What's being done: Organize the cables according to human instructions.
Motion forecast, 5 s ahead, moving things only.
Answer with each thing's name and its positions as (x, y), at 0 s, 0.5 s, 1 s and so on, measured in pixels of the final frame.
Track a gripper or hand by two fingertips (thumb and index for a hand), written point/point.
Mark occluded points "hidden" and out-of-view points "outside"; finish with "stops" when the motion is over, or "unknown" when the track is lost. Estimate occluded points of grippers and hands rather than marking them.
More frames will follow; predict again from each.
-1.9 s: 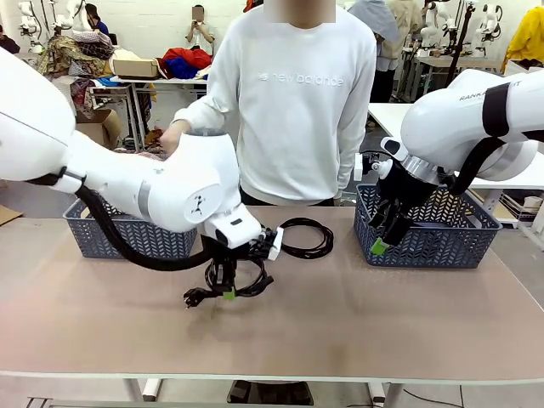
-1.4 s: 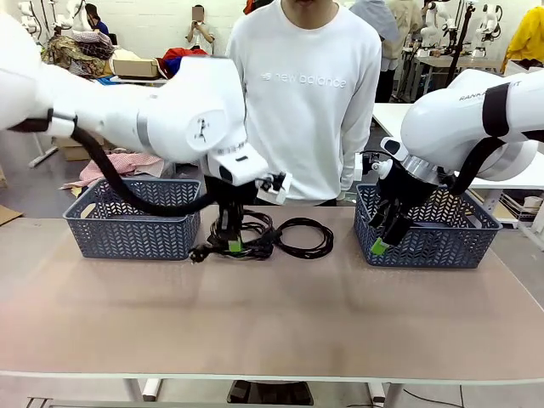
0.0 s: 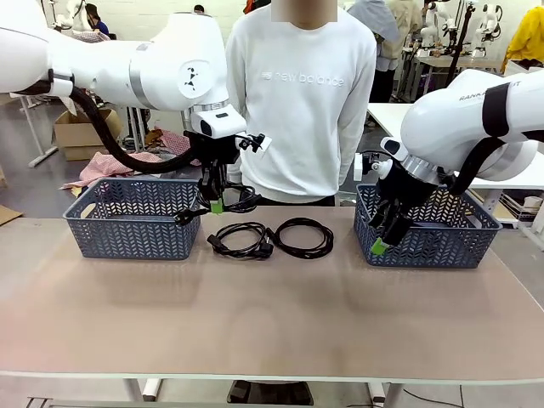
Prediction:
black power cable: (221, 201) (197, 190) (167, 183) (148, 184) (143, 195) (146, 213) (149, 229) stops
hand on the left: outside outside outside outside outside outside (238, 216)/(233, 226) (233, 217)/(228, 227) (227, 219)/(223, 229) outside outside
robot's left gripper: (219, 211)/(220, 208) (195, 199)/(197, 196) (162, 188)/(164, 185) (143, 190)/(146, 187) (141, 195)/(143, 192) (138, 199)/(146, 188) (134, 198)/(147, 181) (133, 196)/(146, 180) (134, 196)/(147, 180) (152, 196)/(161, 180) (180, 211)/(182, 191)

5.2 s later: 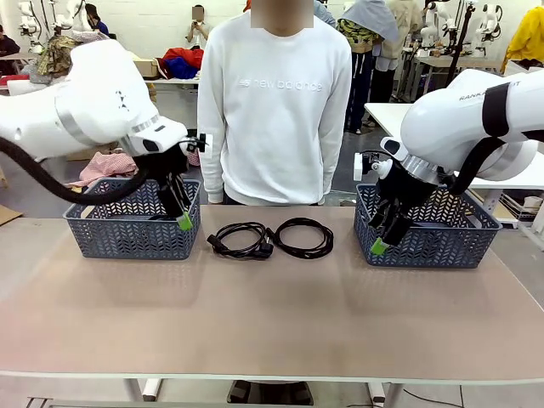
hand on the right: outside outside (337, 216)/(344, 226) outside (408, 157)/(419, 168) (402, 164)/(412, 178) (400, 165)/(410, 181) outside outside outside outside
robot's left gripper: (187, 226)/(188, 205) (198, 250)/(199, 226) stops
robot's right gripper: (374, 229)/(375, 252) (374, 229)/(375, 252) (374, 229)/(375, 252) (374, 229)/(375, 252) (374, 229)/(375, 252) (374, 229)/(375, 252) (373, 229)/(374, 252) (352, 221)/(346, 242) (330, 224)/(320, 243) (323, 223)/(313, 241) (323, 223)/(312, 241)

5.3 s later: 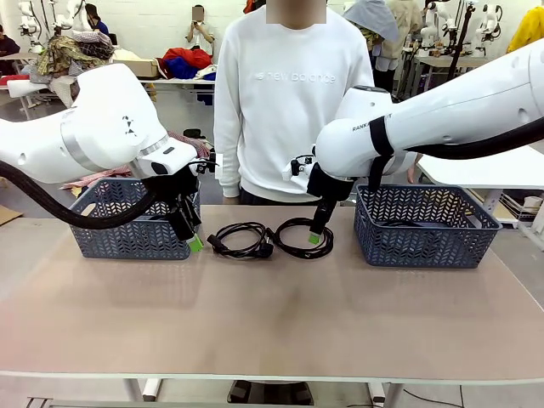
black coiled cable: (302, 238) (302, 238) (302, 238) (302, 238) (302, 238) (302, 238) (303, 238) (306, 233) (307, 224) (299, 196) (318, 186)
hand on the right: (402, 168)/(411, 183) outside outside outside outside outside outside outside outside (350, 173)/(355, 181) outside
robot's right gripper: (323, 223)/(312, 241) (309, 233)/(296, 250) (302, 231)/(287, 248) (298, 234)/(282, 250) (299, 235)/(282, 250) (299, 237)/(283, 250) (293, 242)/(285, 249) (288, 245)/(288, 245) (294, 233)/(291, 235) (289, 207)/(287, 209) (322, 199)/(323, 201)

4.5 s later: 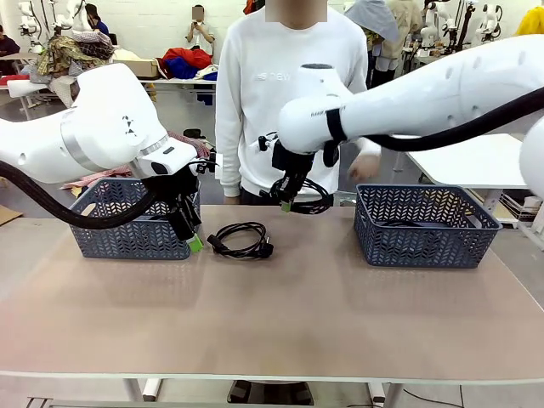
black coiled cable: (299, 196) (318, 186) (332, 185) (339, 184) (359, 181) (397, 184) (407, 193) (407, 209) (406, 226) stops
robot's right gripper: (289, 207)/(287, 209) (322, 199)/(323, 201) (341, 198)/(342, 200) (341, 198)/(342, 200) (366, 193)/(367, 195) (408, 198)/(409, 200) (415, 208)/(416, 211) (414, 209)/(416, 212) (411, 204)/(419, 216) (411, 196)/(422, 213) (411, 196)/(422, 213)

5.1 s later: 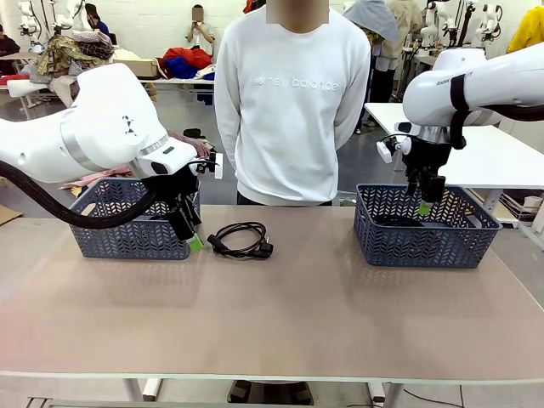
robot's right gripper: (411, 197)/(422, 213) (412, 194)/(421, 210) (402, 193)/(403, 209) (378, 213)/(375, 233) (371, 223)/(367, 245) stops

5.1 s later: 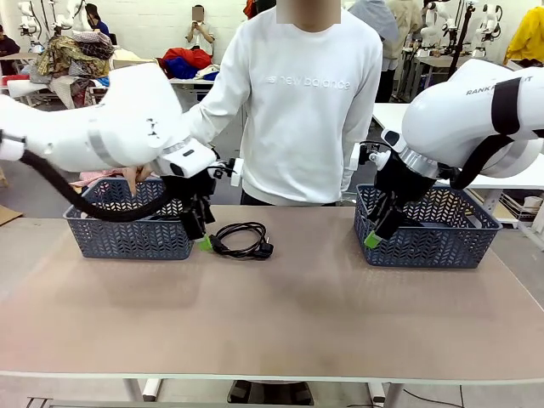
hand on the left: (140, 180)/(134, 196) (141, 181)/(135, 196) (141, 181)/(135, 197) (142, 181)/(135, 197) (142, 181)/(134, 197) (145, 182)/(139, 197) (148, 182)/(143, 196) (151, 183)/(146, 195) (153, 185)/(148, 196) stops
robot's left gripper: (205, 247)/(210, 222) (225, 250)/(235, 226) (233, 253)/(240, 230) (235, 253)/(242, 230) (233, 254)/(240, 232) (233, 256)/(241, 236) (228, 260)/(237, 241) (226, 266)/(235, 247) (227, 269)/(236, 251) (227, 270)/(234, 257) (231, 265)/(234, 260)

